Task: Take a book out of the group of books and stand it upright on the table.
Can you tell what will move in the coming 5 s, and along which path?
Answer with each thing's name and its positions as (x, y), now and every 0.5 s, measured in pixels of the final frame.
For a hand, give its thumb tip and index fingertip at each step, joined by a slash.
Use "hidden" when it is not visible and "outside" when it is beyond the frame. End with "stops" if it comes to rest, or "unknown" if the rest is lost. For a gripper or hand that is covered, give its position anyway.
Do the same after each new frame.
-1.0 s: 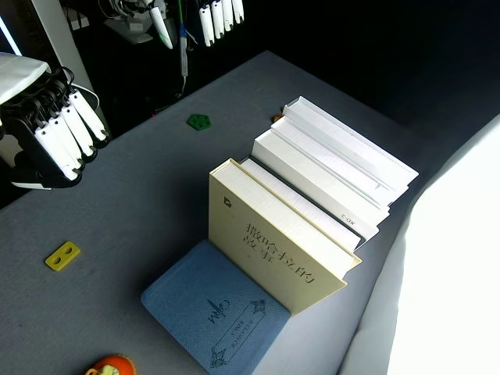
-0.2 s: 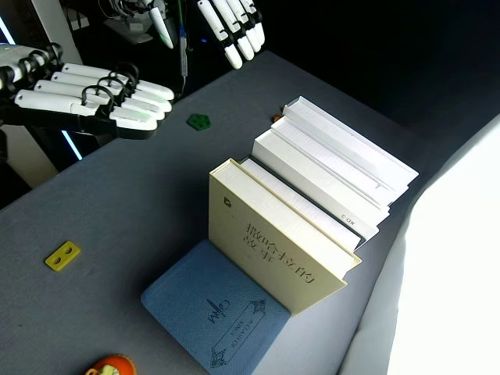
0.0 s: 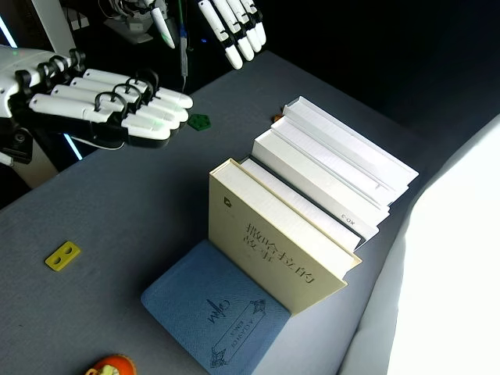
black hardcover book: (285, 227) (285, 227) (285, 227) (285, 227) (282, 225) (268, 215) (246, 201) (230, 191) (227, 197) (228, 215) (229, 220)
cream book with Chinese title: (274, 238) (274, 238) (274, 238) (274, 238) (274, 238) (273, 239) (270, 241) (269, 242) (267, 244) (259, 245) (260, 243)
left robot hand: (12, 163)/(191, 102) (52, 152)/(219, 81) (90, 162)/(252, 122) (111, 175)/(275, 146) (113, 179)/(272, 152) (92, 170)/(249, 136) (58, 154)/(213, 122) (33, 146)/(188, 117) (21, 159)/(180, 139) (14, 176)/(170, 173) (9, 171)/(159, 178)

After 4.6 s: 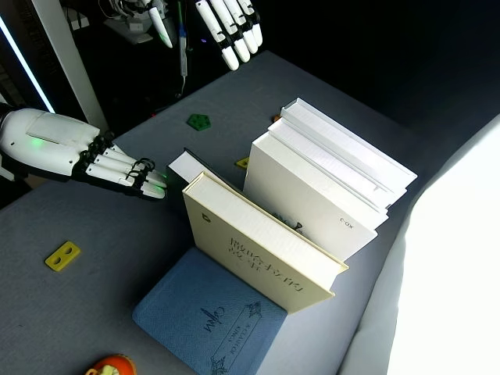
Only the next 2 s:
left robot hand: (13, 179)/(168, 180) (8, 168)/(157, 177) (9, 168)/(137, 173) (30, 205)/(96, 165) (29, 221)/(91, 173)
right robot hand: (170, 47)/(234, 70) (169, 47)/(230, 71) (169, 48)/(222, 67) (172, 47)/(205, 46) (173, 46)/(202, 45)

